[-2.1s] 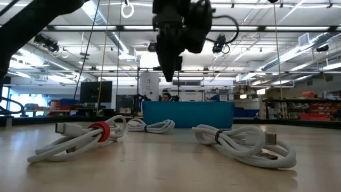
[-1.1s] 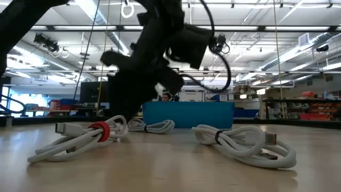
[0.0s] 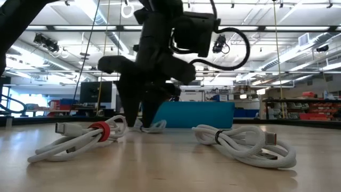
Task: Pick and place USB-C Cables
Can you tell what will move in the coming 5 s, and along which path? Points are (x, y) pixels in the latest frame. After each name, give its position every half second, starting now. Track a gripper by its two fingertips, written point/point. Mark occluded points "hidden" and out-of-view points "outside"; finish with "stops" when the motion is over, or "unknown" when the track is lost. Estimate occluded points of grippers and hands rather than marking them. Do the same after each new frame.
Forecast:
white cable with dark tie: (148, 126) (172, 125) (173, 125) (173, 125) (172, 125) (174, 125) (191, 95) (202, 73) hidden hidden hidden
robot's left gripper: (144, 130)/(129, 129) (173, 117)/(164, 118) (187, 115)/(177, 116) (180, 115)/(169, 116) (178, 124)/(168, 125) (185, 124)/(180, 125) (190, 110)/(190, 110) (212, 54)/(212, 54) (202, 87)/(202, 87) (201, 106)/(201, 106) (196, 110)/(196, 110)

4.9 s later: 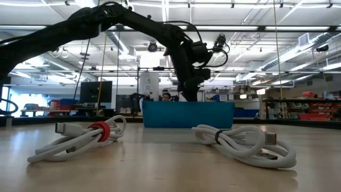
robot's left gripper: (197, 108)/(197, 108) (194, 111)/(194, 111) (188, 114)/(188, 114) (185, 114)/(185, 114) (181, 115)/(181, 115) (180, 116)/(180, 116) (180, 116)/(180, 116) (180, 117)/(181, 116) (178, 115)/(180, 115) (166, 83)/(169, 82) (157, 15)/(160, 12)

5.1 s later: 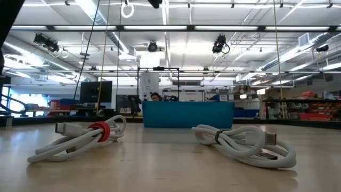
white cable with red strap: (80, 139) (80, 139) (80, 139) (80, 139) (80, 139) (93, 138) (105, 138) (144, 45) (141, 2) hidden hidden
robot's left gripper: (156, 9)/(159, 4) (110, 27)/(113, 25) (28, 61)/(31, 62) (67, 52)/(79, 46) (72, 105)/(92, 101) (92, 154)/(113, 153) (96, 166)/(97, 166) (150, 37)/(150, 37) outside outside outside
robot's right gripper: outside outside outside/(255, 8) outside outside (338, 31)/(330, 45) outside outside outside outside outside

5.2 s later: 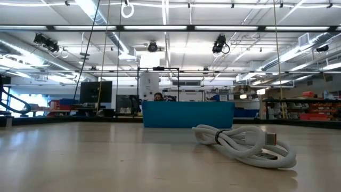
white cable with red strap: hidden hidden hidden (219, 25) (204, 38) (203, 60) (207, 72) (194, 68) (178, 73) (177, 82) (176, 91)
robot's right gripper: outside outside outside (216, 7)/(216, 7) (200, 35)/(201, 35) (190, 60)/(191, 61) (213, 70)/(213, 71) (197, 67)/(197, 68) (182, 72)/(182, 73) (184, 83)/(184, 84) (170, 93)/(170, 93)

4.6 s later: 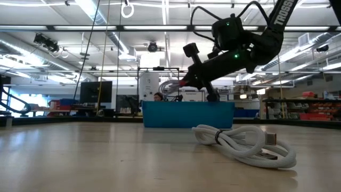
white cable with red strap: (177, 85) (175, 93) (203, 89) (210, 89) hidden hidden hidden hidden hidden hidden hidden
robot's left gripper: outside outside outside outside outside outside outside outside outside outside (169, 2)/outside
robot's right gripper: (180, 84)/(180, 85) (170, 91)/(170, 92) (192, 86)/(192, 86) (198, 87)/(197, 87) (197, 108)/(197, 108) (193, 122)/(193, 122) (194, 122)/(191, 123) (186, 107)/(183, 107) (212, 51)/(210, 54) outside outside

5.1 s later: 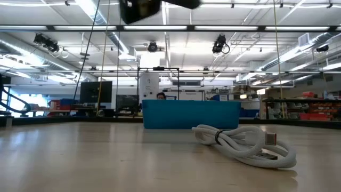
white cable with dark tie: (246, 146) (246, 146) (246, 146) (256, 145) (258, 124) (225, 73) (192, 22) (178, 0) (178, 0) (199, 0) (201, 0)
robot's left gripper: (193, 3)/outside (212, 79)/(208, 82) (219, 97)/(206, 107) (234, 125)/(223, 141) (227, 138)/(227, 140) (219, 66)/(220, 65) outside outside stops
robot's right gripper: outside outside outside outside outside outside outside outside outside outside/(214, 1) outside

